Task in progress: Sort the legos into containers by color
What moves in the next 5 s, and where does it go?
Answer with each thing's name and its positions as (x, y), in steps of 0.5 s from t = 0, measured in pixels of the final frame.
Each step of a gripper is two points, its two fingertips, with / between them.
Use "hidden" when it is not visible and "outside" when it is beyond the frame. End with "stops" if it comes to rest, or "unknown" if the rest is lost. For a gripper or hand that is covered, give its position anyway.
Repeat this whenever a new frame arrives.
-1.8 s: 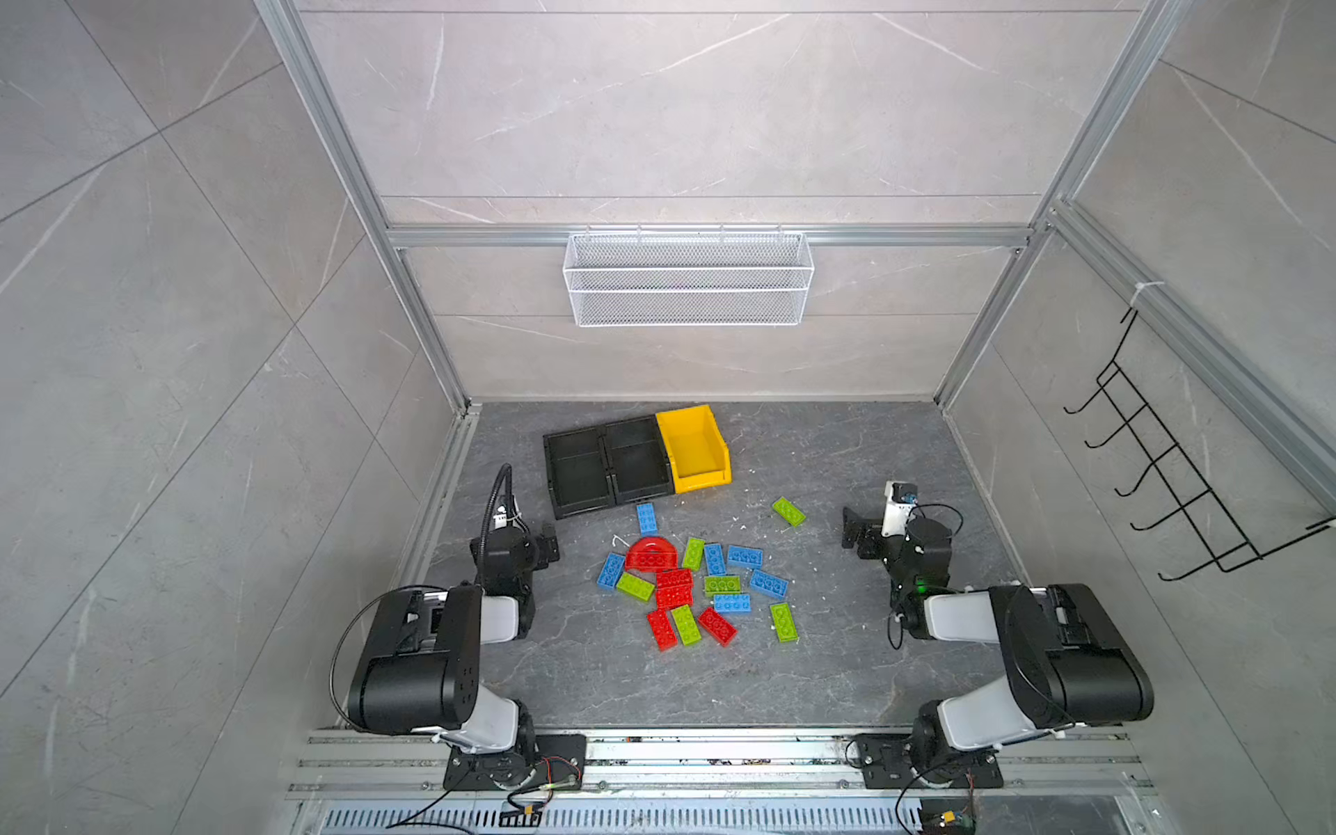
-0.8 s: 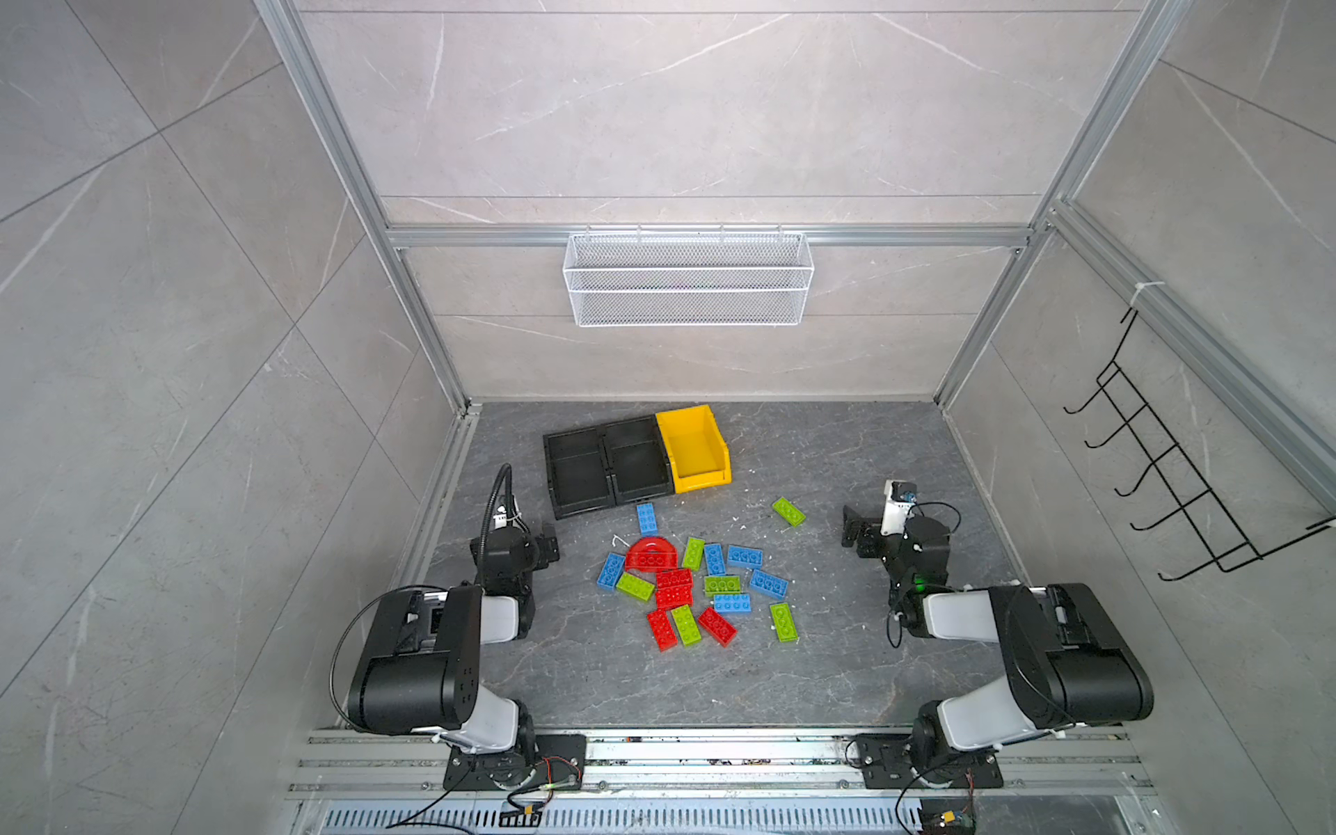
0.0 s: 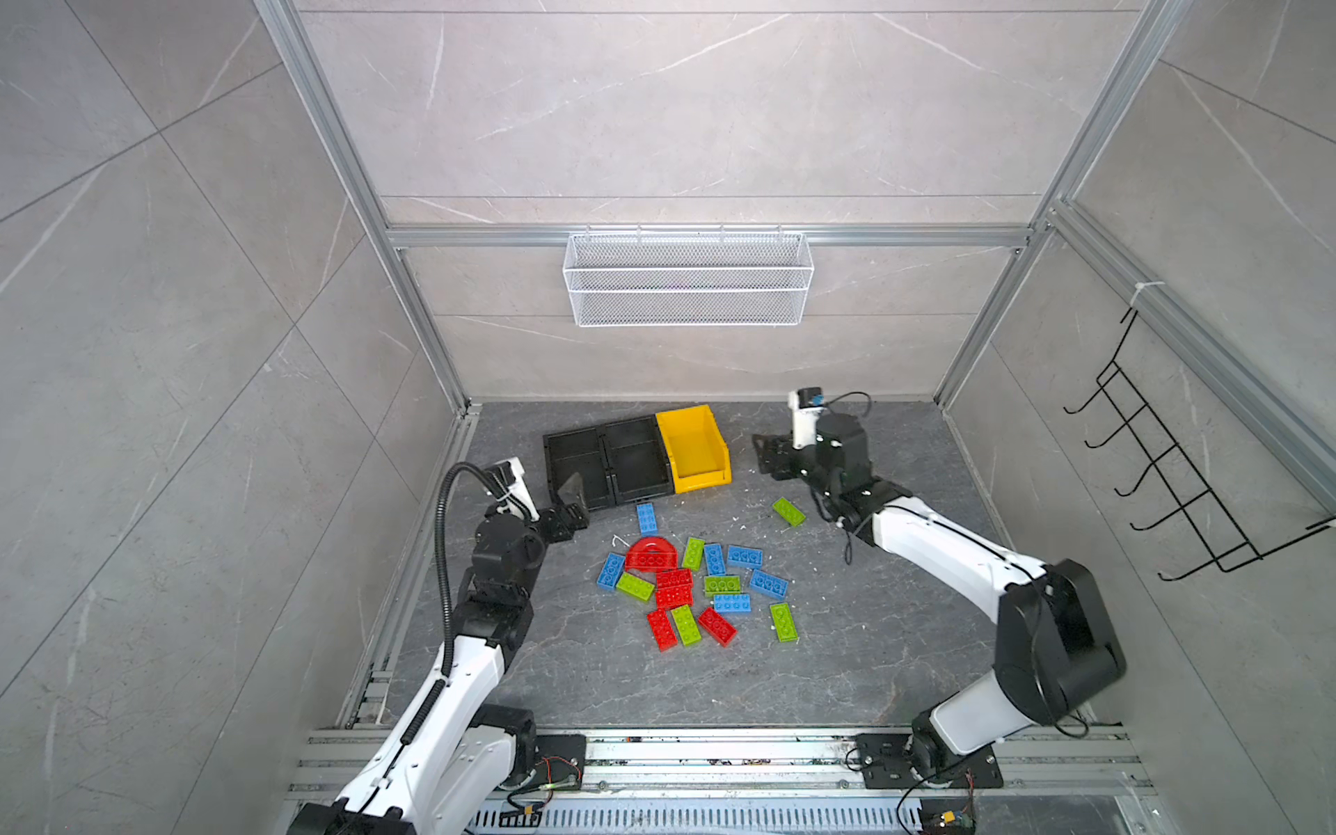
yellow bin: (693, 447) (693, 447) (693, 447) (716, 448) (766, 453) (785, 460) stops
black two-compartment bin: (607, 463) (607, 463) (606, 463) (628, 462) (677, 461) (698, 465) stops
green lego brick: (789, 511) hidden hidden hidden (789, 511) (790, 517) (794, 524) (797, 532) stops
red arch lego: (651, 553) (651, 553) (651, 553) (651, 553) (652, 557) (653, 566) (652, 571) stops
green lego brick: (635, 587) (635, 587) (635, 587) (635, 587) (635, 589) (635, 597) (636, 604) stops
left gripper: (576, 476)/(584, 505) (576, 489)/(584, 520) (576, 502)/(584, 536) (576, 509)/(584, 545) stops
right gripper: (754, 434)/(758, 457) (716, 444)/(722, 464) (678, 453)/(687, 470) (677, 459)/(688, 474) (726, 463)/(740, 478) (749, 471)/(762, 485) (753, 474)/(767, 487) (757, 476)/(772, 489) (765, 486)/(780, 502) (777, 505)/(792, 525) (779, 513)/(794, 532)

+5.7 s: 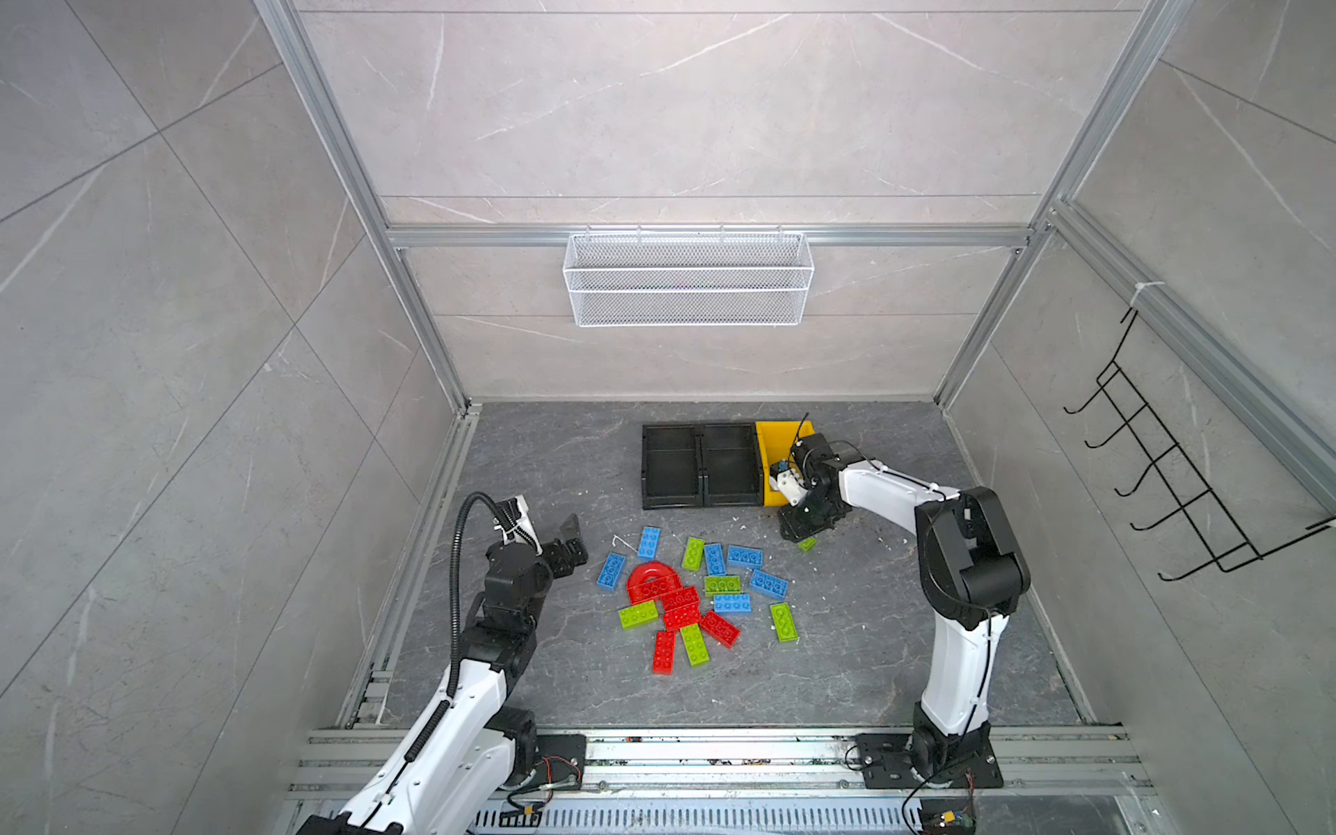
green lego brick: (802, 539) (797, 545) (799, 496) (789, 451) (785, 460) stops
right gripper: (783, 526)/(797, 543) (785, 536)/(797, 549) (787, 484)/(799, 499) (781, 447)/(791, 461) (781, 449)/(791, 469) (761, 490)/(773, 511) (738, 538)/(752, 559) (740, 534)/(751, 555) (751, 532)/(761, 553) (742, 535)/(754, 556) (743, 541)/(754, 559)

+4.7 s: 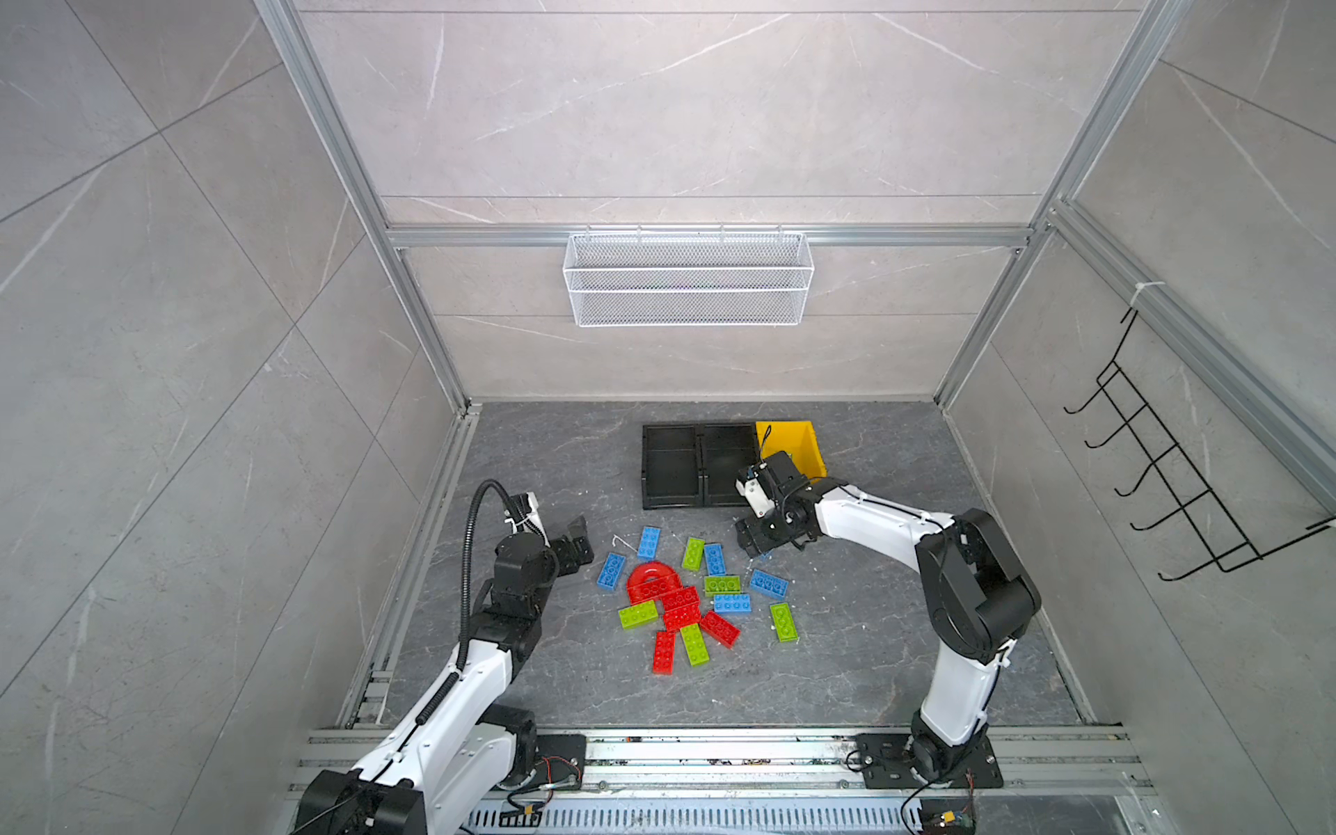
blue lego brick: (754, 543) hidden (749, 542) (737, 499) (734, 459) (728, 469) stops
right gripper: (739, 536)/(751, 557) (745, 543)/(756, 559) (740, 542)/(751, 557) (729, 497)/(741, 516) (729, 457)/(738, 475) (728, 459)/(739, 480) (730, 459)/(742, 484) (752, 505)/(766, 530) (762, 552)/(777, 579) (754, 572)/(769, 598) (749, 573)/(764, 598)

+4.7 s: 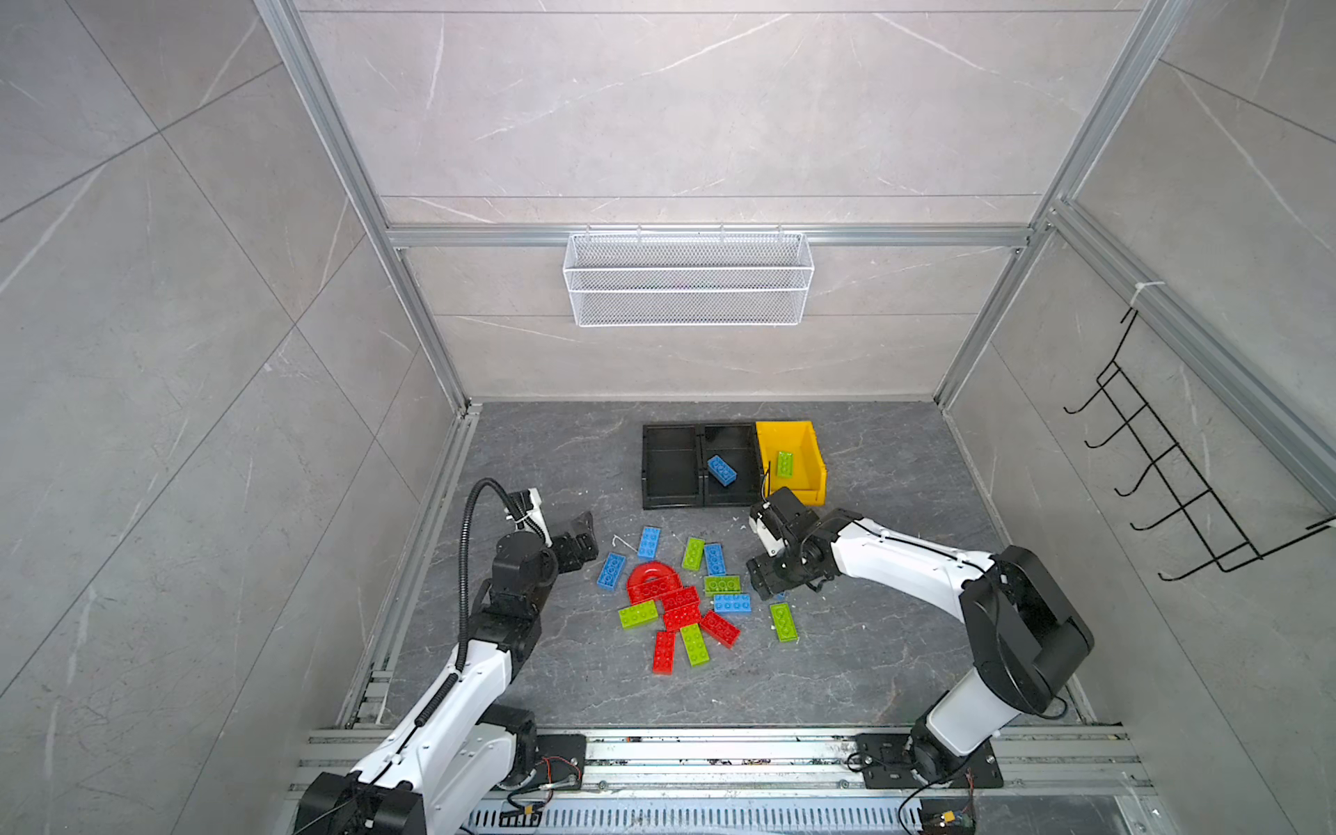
blue lego brick: (768, 584) (770, 582) (777, 580) (773, 579) (768, 578) (749, 511) (739, 474) stops
right gripper: (749, 574)/(764, 599) (749, 572)/(764, 597) (758, 570)/(772, 584) (756, 567)/(771, 582) (756, 564)/(768, 578) (739, 495)/(751, 511) (726, 457)/(739, 472) (716, 444)/(729, 466) (716, 492)/(731, 516) (712, 537)/(727, 560) (707, 547)/(722, 570)

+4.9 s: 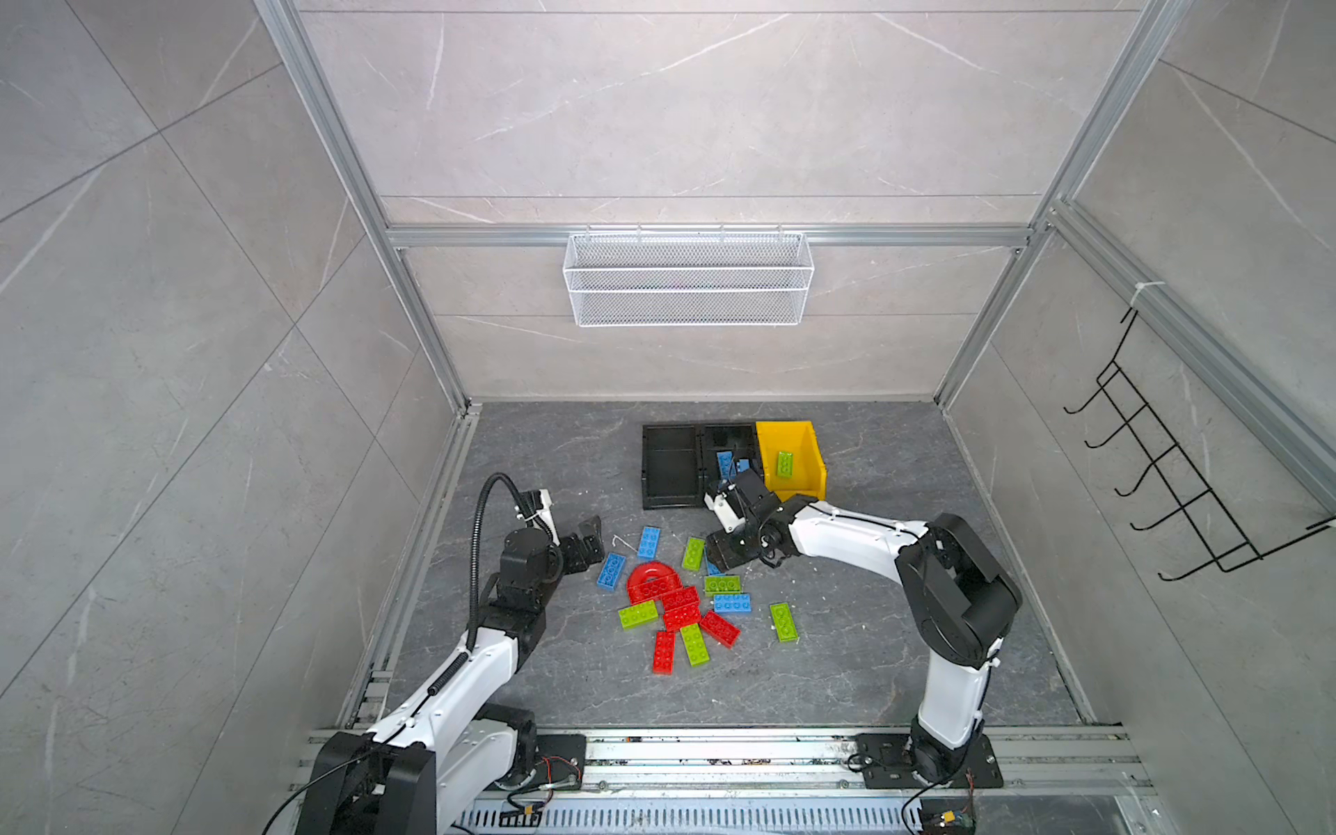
blue lego brick: (714, 559) (723, 559) (726, 554) (726, 555) hidden (735, 536) (741, 498) (729, 477) (719, 477) stops
left gripper: (599, 516)/(603, 549) (597, 514)/(603, 549) (603, 519)/(605, 553) (603, 518)/(605, 553) (602, 514)/(604, 550) (605, 515)/(607, 552) (607, 517)/(607, 553) (607, 516)/(607, 553) (621, 518)/(619, 556) (655, 522)/(647, 555) (665, 527)/(657, 559)
right gripper: (706, 547)/(720, 570) (717, 549)/(731, 570) (724, 547)/(738, 568) (723, 545)/(737, 566) (719, 557)/(732, 574) (728, 548)/(741, 564) (734, 504)/(745, 520) (721, 470)/(733, 488) (738, 486)/(753, 508) (751, 546)/(772, 573) (764, 557)/(791, 589)

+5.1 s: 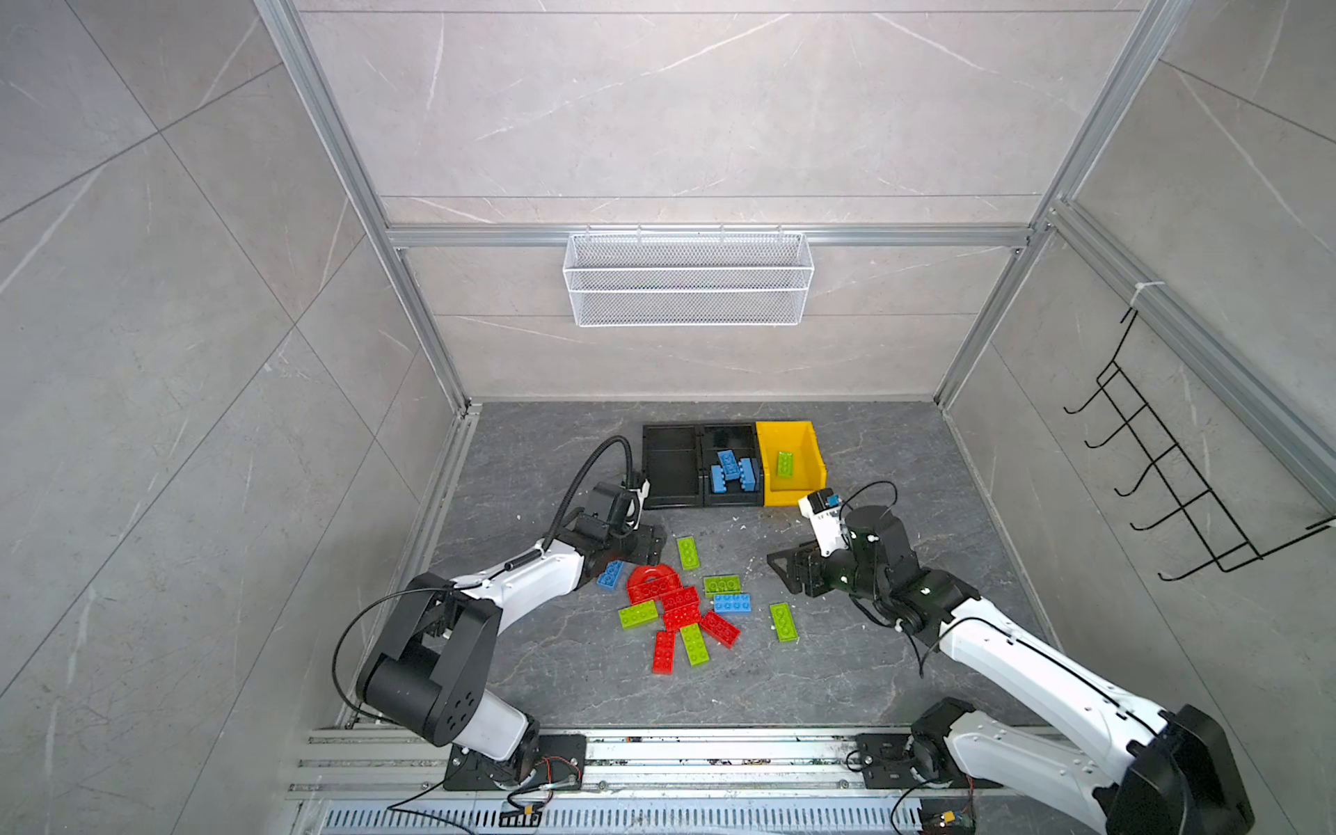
left gripper: (666, 528)/(658, 559) (670, 530)/(659, 558) (670, 527)/(660, 552) (672, 528)/(663, 551) (692, 511)/(683, 534) (719, 485)/(709, 505) (745, 459)/(735, 476) (724, 464)/(714, 490) (680, 503)/(672, 538) (639, 562)/(631, 594) (620, 564)/(612, 589)
right gripper: (766, 557)/(793, 591) (779, 568)/(806, 609) (788, 574)/(813, 615) (791, 583)/(816, 625) (793, 587)/(820, 629) (796, 597)/(825, 641) (799, 607)/(831, 653) (797, 609)/(828, 655) (793, 610)/(824, 655) (786, 613)/(818, 658) (779, 618)/(814, 660)

